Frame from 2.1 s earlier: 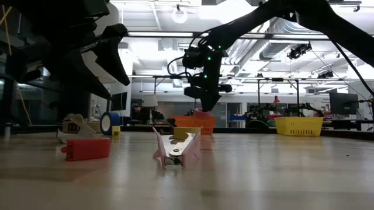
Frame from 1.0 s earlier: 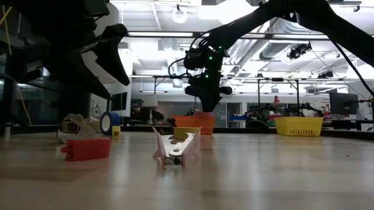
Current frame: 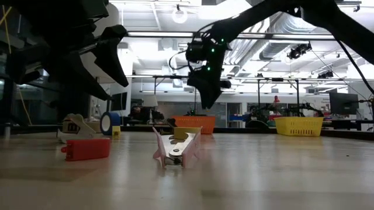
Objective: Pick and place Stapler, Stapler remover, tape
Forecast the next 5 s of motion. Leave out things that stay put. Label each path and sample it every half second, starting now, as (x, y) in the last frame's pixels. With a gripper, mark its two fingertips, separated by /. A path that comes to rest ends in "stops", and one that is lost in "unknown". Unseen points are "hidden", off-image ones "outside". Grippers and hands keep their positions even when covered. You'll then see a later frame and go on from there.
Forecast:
yellow tape roll: (187, 133) (187, 133) (187, 133) (187, 133) (187, 133) (187, 133) (191, 124) (198, 110) (196, 100) (199, 102) (200, 108)
robot's right gripper: (204, 108)/(208, 107) (196, 91)/(199, 93) (189, 86)/(190, 87) (189, 103)/(188, 105) (190, 123)/(189, 122) (194, 140)/(192, 138) (203, 139)/(202, 138) (205, 116)/(204, 115) (189, 101)/(190, 101) (193, 101)/(195, 102) (191, 108)/(193, 108)

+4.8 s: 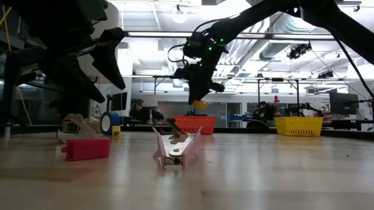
yellow tape roll: (199, 104) (203, 114) (205, 115) (205, 115) (203, 117) hidden hidden hidden hidden hidden hidden
robot's left gripper: (123, 87)/(103, 100) (122, 88)/(103, 100) (122, 88)/(103, 100) (122, 88)/(103, 100) (122, 88)/(103, 100) (122, 88)/(102, 100) (122, 88)/(102, 100) (122, 88)/(102, 101) (122, 89)/(102, 101) (121, 89)/(101, 102) (114, 95)/(93, 108)
robot's right gripper: (190, 104)/(192, 104) (194, 114)/(195, 114) (197, 115)/(198, 116) (195, 115)/(198, 115) (195, 115)/(199, 116) (199, 116)/(204, 117) (199, 116)/(203, 117) (198, 116)/(206, 117) (190, 114)/(198, 115) (188, 113)/(195, 113) (188, 102)/(191, 102)

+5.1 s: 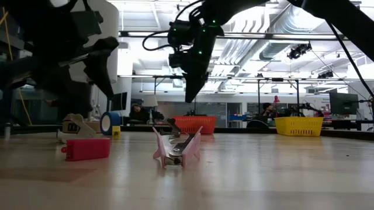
black staple remover: (172, 128) (172, 128) (172, 128) (172, 128) (171, 128) (171, 128) (152, 73) (137, 29) (134, 31) (127, 31) (121, 30)
robot's left gripper: (111, 97)/(90, 110) (90, 70)/(71, 81) (61, 39)/(41, 49) (54, 27)/(32, 36) (54, 27)/(32, 36) (58, 31)/(39, 43) (62, 12)/(44, 29) (113, 24)/(96, 46) (121, 13)/(106, 36) (121, 14)/(105, 37) (122, 10)/(107, 33)
robot's right gripper: (188, 101)/(189, 102) (195, 129)/(194, 127) (191, 141)/(191, 140) (177, 143)/(177, 141) (178, 144)/(178, 143) (175, 137)/(175, 137) (156, 68)/(156, 70) (145, 30)/(144, 34) (142, 45)/(142, 49) (129, 41)/(129, 45) (125, 39)/(125, 43)

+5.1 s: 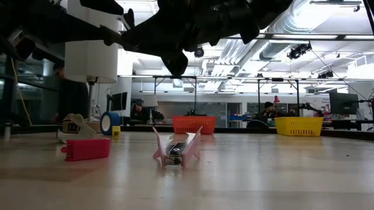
black staple remover: (119, 30) (108, 37) (100, 43) (103, 41) (108, 38) (69, 56) (39, 70) hidden hidden hidden hidden
robot's left gripper: (122, 10)/(107, 33) (128, 17)/(112, 39) (125, 23)/(106, 45) (119, 30)/(109, 41) (119, 32)/(111, 40) (109, 47)/(101, 54) (8, 53)/outside outside outside outside outside
robot's right gripper: (125, 39)/(125, 43) (119, 44)/(119, 48) (108, 54)/(109, 58) (109, 56)/(109, 60) (112, 56)/(113, 65) (135, 65)/(138, 78) (145, 83)/(149, 92) (144, 84)/(148, 93) stops

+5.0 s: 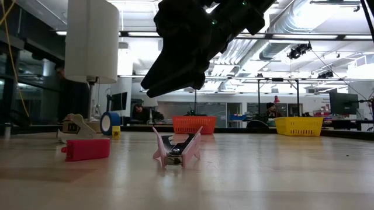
robot's left gripper: outside outside outside outside outside outside outside (38, 36)/outside (86, 55)/(46, 67) (95, 60)/(62, 74) (108, 92)/(83, 102)
robot's right gripper: (144, 86)/(149, 94) (145, 86)/(149, 94) (147, 88)/(151, 96) (148, 90)/(153, 98) (151, 93)/(155, 100) (178, 106)/(176, 111) (208, 118)/(209, 123) (217, 124)/(217, 127) (231, 140)/(229, 136) (229, 126)/(229, 124) (239, 109)/(239, 110)

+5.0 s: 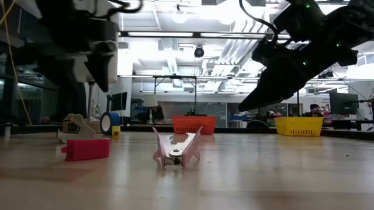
off-white staple remover: (77, 130) (77, 130) (75, 130) (68, 130) (68, 130) (67, 129) (66, 129) (56, 106) (47, 82) hidden hidden
robot's left gripper: (108, 92)/(83, 102) (110, 117)/(98, 110) (91, 132)/(82, 128) (79, 135)/(69, 132) (77, 135)/(69, 134) (77, 134)/(72, 134) (76, 134)/(74, 134) (72, 126)/(69, 125) (38, 74)/(33, 72) outside outside
robot's right gripper: (239, 109)/(239, 110) (239, 108)/(238, 109) (237, 104)/(234, 103) (224, 87)/(223, 86) (221, 86)/(220, 85) (223, 90)/(223, 90) (224, 91)/(223, 91) (224, 92)/(224, 92) (227, 97)/(226, 96) (227, 96)/(226, 96) (224, 91)/(224, 92)

